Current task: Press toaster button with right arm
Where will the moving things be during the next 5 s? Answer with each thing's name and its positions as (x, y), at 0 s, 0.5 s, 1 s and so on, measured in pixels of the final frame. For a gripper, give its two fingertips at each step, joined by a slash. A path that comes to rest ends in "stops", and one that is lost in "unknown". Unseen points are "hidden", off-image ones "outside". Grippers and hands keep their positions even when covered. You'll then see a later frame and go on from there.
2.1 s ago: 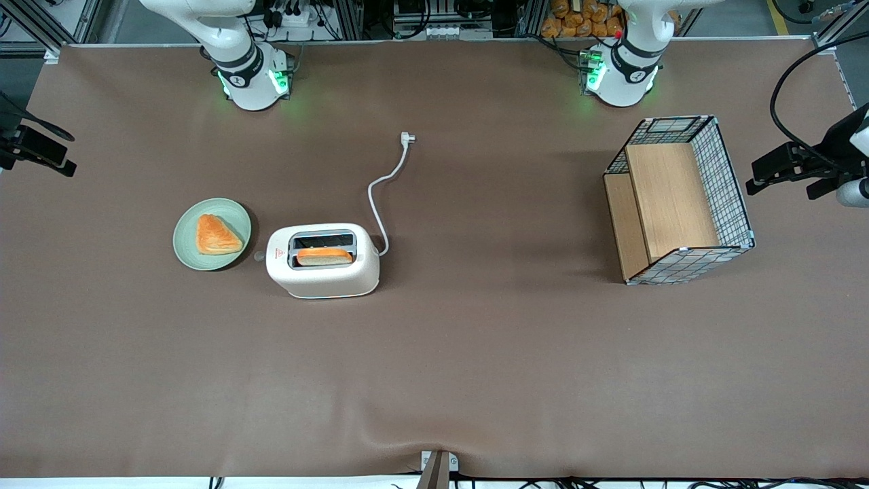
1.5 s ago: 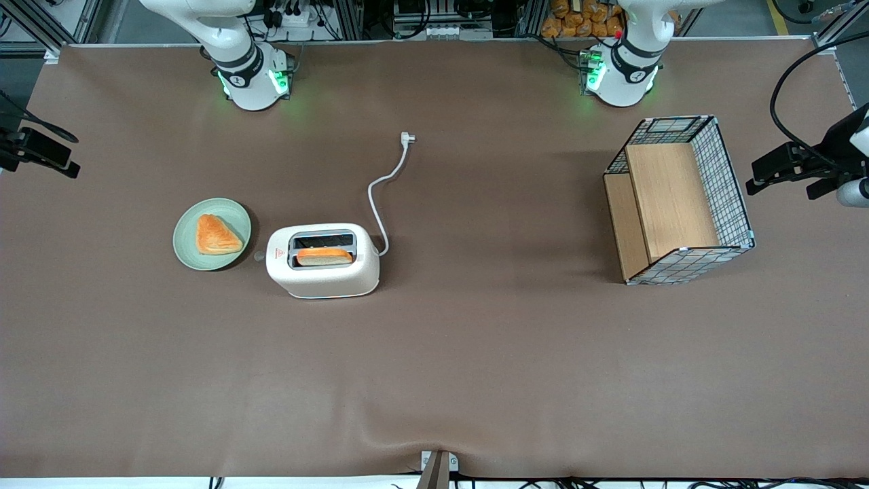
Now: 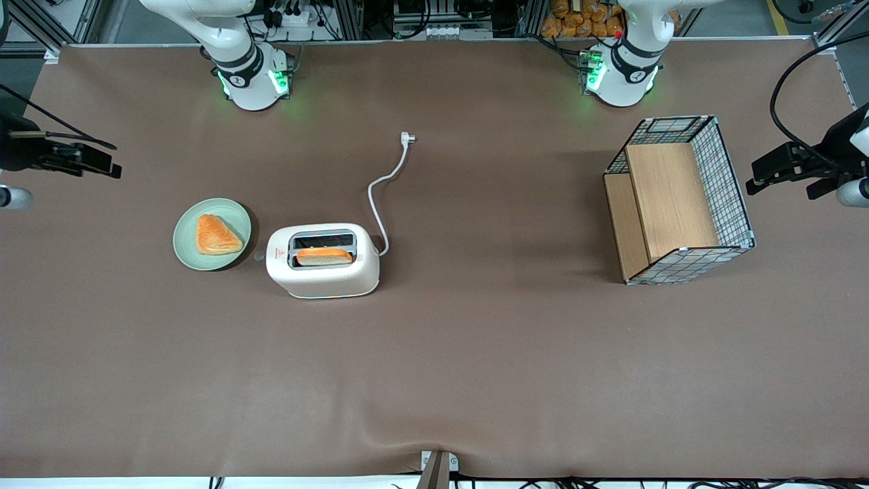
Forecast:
gripper: (86, 171)/(121, 173) (151, 181)/(152, 181) (206, 188)/(207, 188) (235, 207)/(235, 207) (243, 227)/(244, 227) (243, 239)/(244, 239) (251, 247)/(251, 247) (254, 253)/(255, 253) (259, 255)/(259, 255) stops

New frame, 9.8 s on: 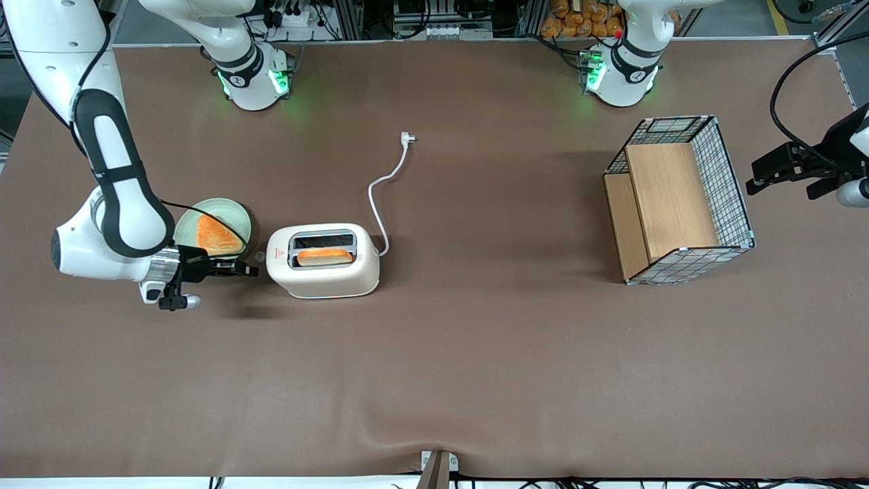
gripper: (258, 272)/(258, 271) (229, 276)/(245, 272) (180, 275)/(207, 266) (139, 250)/(173, 242) (120, 216)/(160, 213) (85, 170)/(131, 168) (33, 169)/(88, 170) stops

